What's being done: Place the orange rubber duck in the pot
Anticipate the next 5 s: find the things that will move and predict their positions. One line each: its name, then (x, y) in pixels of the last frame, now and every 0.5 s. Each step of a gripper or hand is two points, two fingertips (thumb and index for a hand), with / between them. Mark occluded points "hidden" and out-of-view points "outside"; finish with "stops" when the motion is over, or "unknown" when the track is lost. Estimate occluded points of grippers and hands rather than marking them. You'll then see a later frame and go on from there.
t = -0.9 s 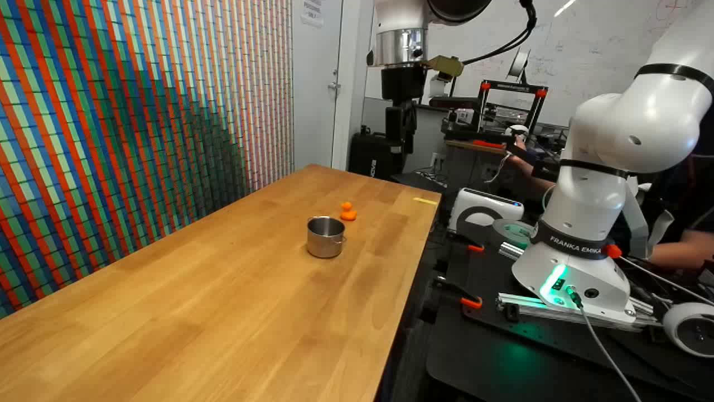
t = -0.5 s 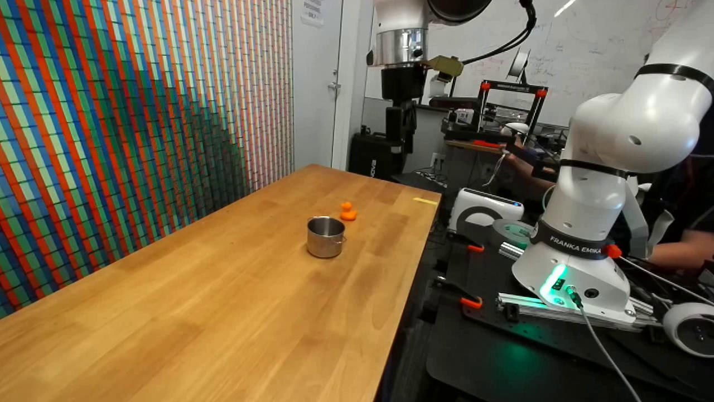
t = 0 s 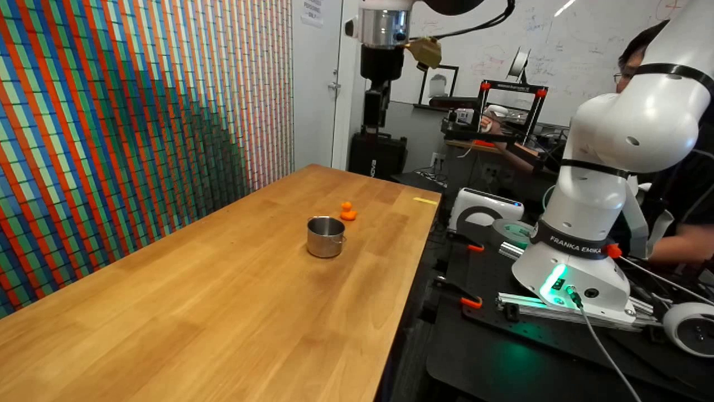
orange rubber duck: (348, 212) (348, 212) (348, 212) (348, 212) (348, 212) (348, 212) (347, 208) (344, 202) (339, 208) (331, 221) (323, 234)
human hand: (486, 119)/(479, 123) (478, 139)/(468, 142) (467, 154)/(457, 156) (456, 167)/(447, 171) (452, 181)/(443, 185) (454, 184)/(445, 188) (459, 174)/(449, 178) (465, 157)/(454, 161) (468, 148)/(457, 152) (469, 143)/(458, 147) (471, 139)/(458, 142)
gripper: (379, 126)/(372, 142) (361, 105)/(348, 117) (357, 132)/(344, 142) (354, 168)/(343, 181) (348, 189)/(338, 204) (350, 201)/(342, 215) (349, 209)/(343, 219) (348, 209)/(344, 215) (333, 187)/(328, 192) (323, 197)/(318, 203) (329, 206)/(323, 216)

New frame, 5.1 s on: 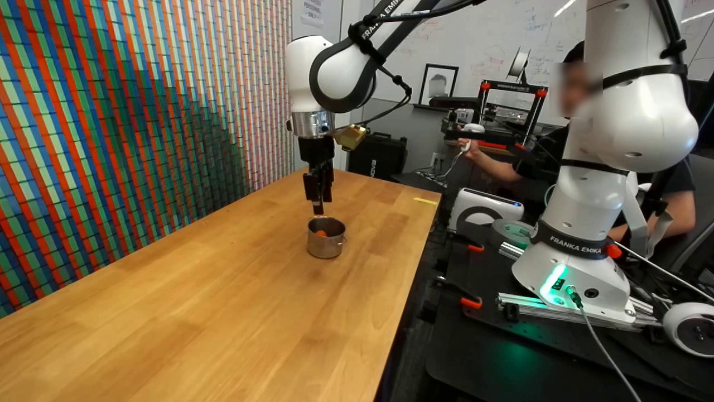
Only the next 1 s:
human hand: (471, 137)/(459, 141) (493, 132)/(482, 135) (512, 127)/(503, 131)
gripper: (327, 201)/(320, 213) (323, 151)/(315, 165) (355, 120)/(347, 133)

